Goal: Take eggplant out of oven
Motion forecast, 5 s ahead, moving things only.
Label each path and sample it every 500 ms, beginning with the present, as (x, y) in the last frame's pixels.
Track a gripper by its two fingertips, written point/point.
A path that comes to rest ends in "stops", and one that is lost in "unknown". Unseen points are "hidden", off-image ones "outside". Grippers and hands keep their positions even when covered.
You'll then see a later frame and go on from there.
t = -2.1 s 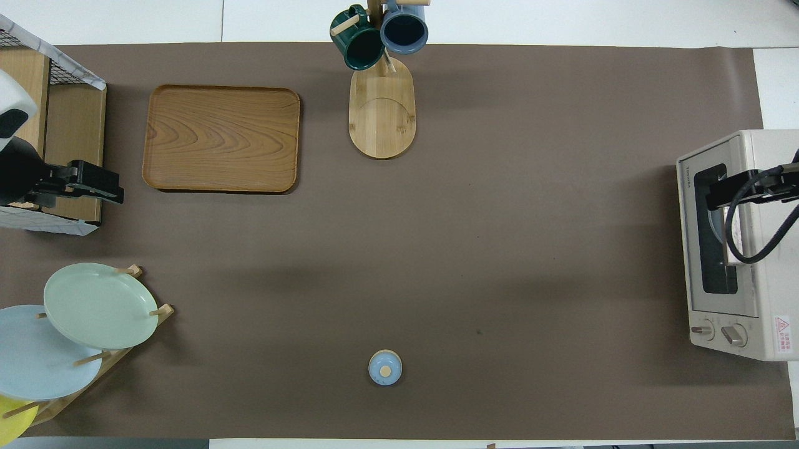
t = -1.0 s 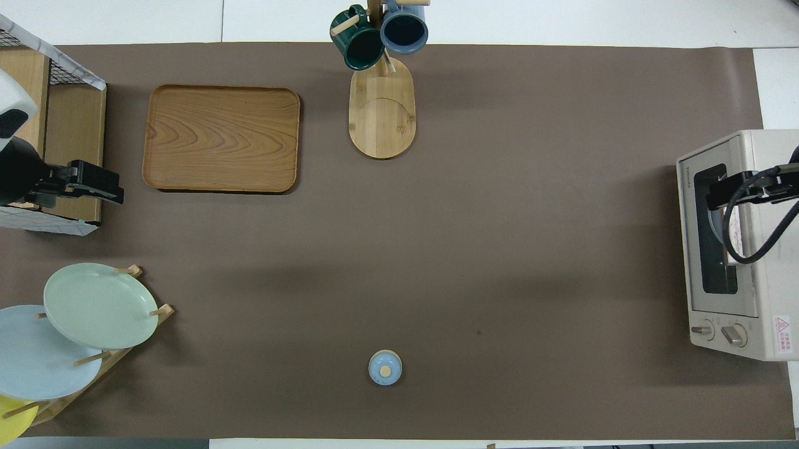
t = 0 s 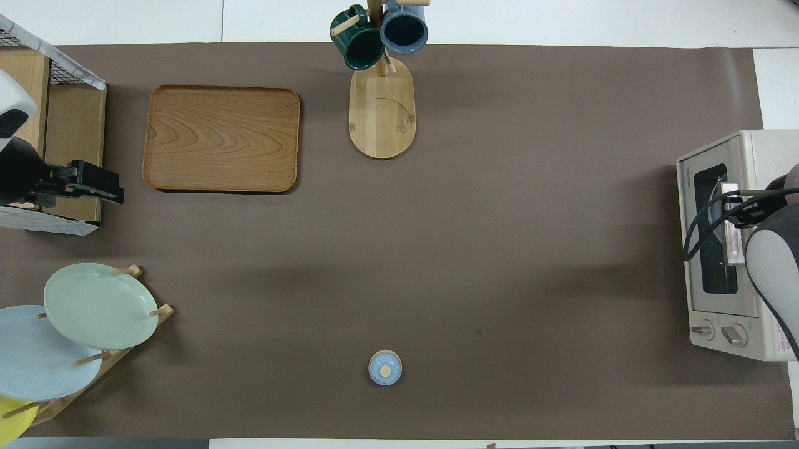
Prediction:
light blue plate: (752, 220) (752, 220) (752, 220) (752, 220) (752, 220) hidden hidden hidden hidden hidden (708, 213)
toaster oven door: (718, 227) (718, 227) (718, 227) (712, 226) (693, 226) (670, 229) (654, 231) (649, 233) stops
robot's right gripper: (739, 221)/(739, 221) (742, 223)/(741, 223) (737, 225)/(736, 225) (734, 225)/(733, 224) (697, 223)/(696, 223) (633, 217)/(632, 217) (602, 217)/(601, 217) (598, 218)/(598, 218) (598, 212)/(598, 212) (641, 203)/(615, 201) (678, 210)/(650, 206)

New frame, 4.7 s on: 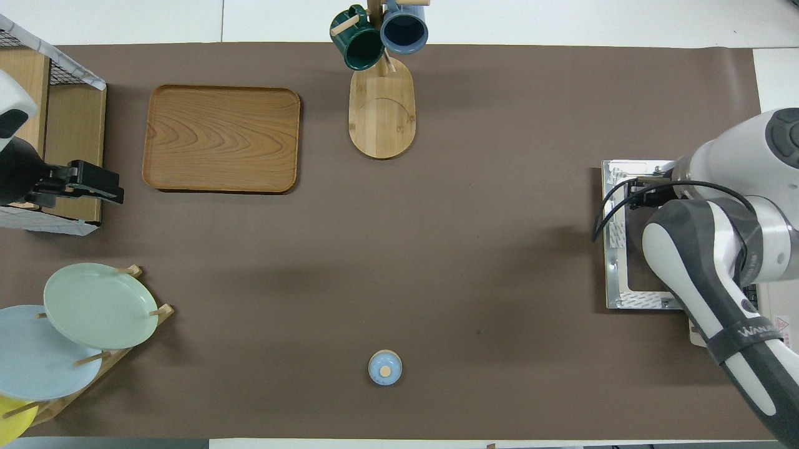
dark purple eggplant: hidden hidden hidden hidden hidden (456, 212) (415, 230) (394, 240) (387, 242) stops
light blue plate: hidden (708, 213) (708, 213) hidden hidden (454, 211) (410, 230) (391, 239) stops
robot's left gripper: (114, 194)/(50, 198) (115, 195)/(50, 199) (114, 194)/(50, 199) (111, 194)/(47, 199) (110, 193)/(45, 198) (106, 188)/(41, 193) (98, 183)/(33, 189) (96, 178)/(31, 184) (103, 174)/(39, 180) (158, 193)/(96, 195) (328, 237)/(274, 242)
robot's right gripper: (661, 206)/(630, 203) (669, 210)/(645, 207) (659, 214)/(657, 213) (636, 205)/(635, 205) (549, 199)/(548, 199) (414, 206)/(413, 206) (364, 219)/(363, 219) (347, 234)/(345, 234) (357, 228)/(340, 225) (500, 207)/(499, 207) (580, 224)/(580, 224)

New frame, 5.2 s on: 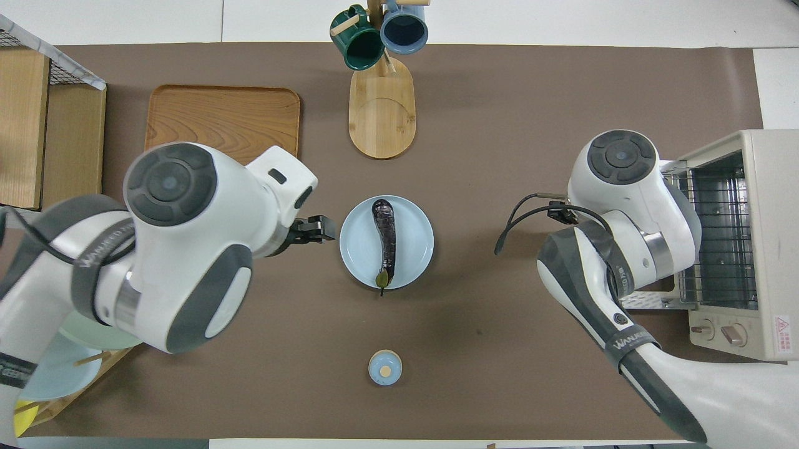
dark purple eggplant: (385, 242) (385, 242) (389, 241) (385, 233) (385, 233) (385, 233) (385, 233) (385, 233) (385, 233) (380, 215) (289, 165)
toaster oven door: (647, 234) (647, 234) (647, 234) (652, 232) (695, 229) (717, 227) stops
robot's left gripper: (365, 251)/(315, 257) (428, 276)/(382, 282) (435, 272)/(391, 277) (420, 249)/(375, 257) (410, 231)/(386, 270) (379, 204)/(382, 250) (371, 203)/(380, 247) (373, 211)/(384, 251) (377, 222)/(380, 235) (360, 192)/(361, 205) (277, 138)/(272, 152)
robot's right gripper: (583, 232)/(582, 232) (591, 235)/(590, 235) (598, 233)/(598, 233) (630, 228)/(629, 228) (714, 224)/(713, 224) (723, 224)/(716, 224) (746, 220)/(711, 218) (766, 217)/(699, 218) (782, 221)/(715, 225) (784, 220)/(718, 223) (790, 216)/(722, 220)

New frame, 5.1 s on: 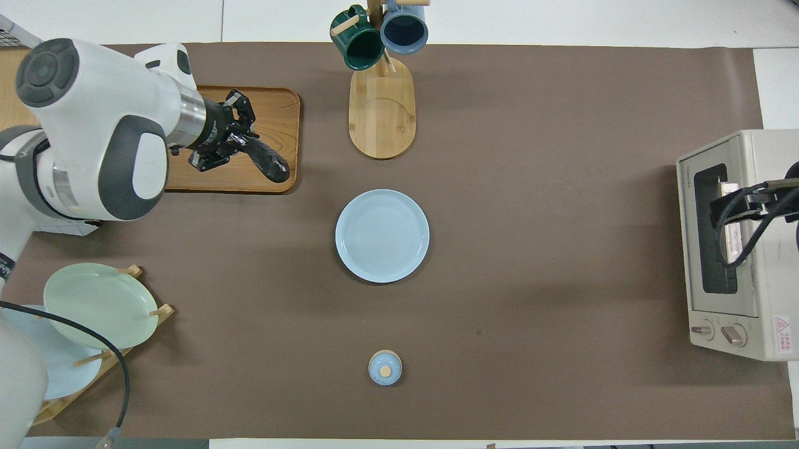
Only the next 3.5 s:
dark purple eggplant: (260, 151) (224, 147) (217, 145) stops
robot's left gripper: (253, 132)/(246, 145) (224, 129)/(213, 135) (221, 137)/(209, 139) (227, 133)/(193, 135) (178, 113)/(126, 118) (122, 150)/(58, 155) (136, 199)/(74, 204) (125, 202)/(62, 208)

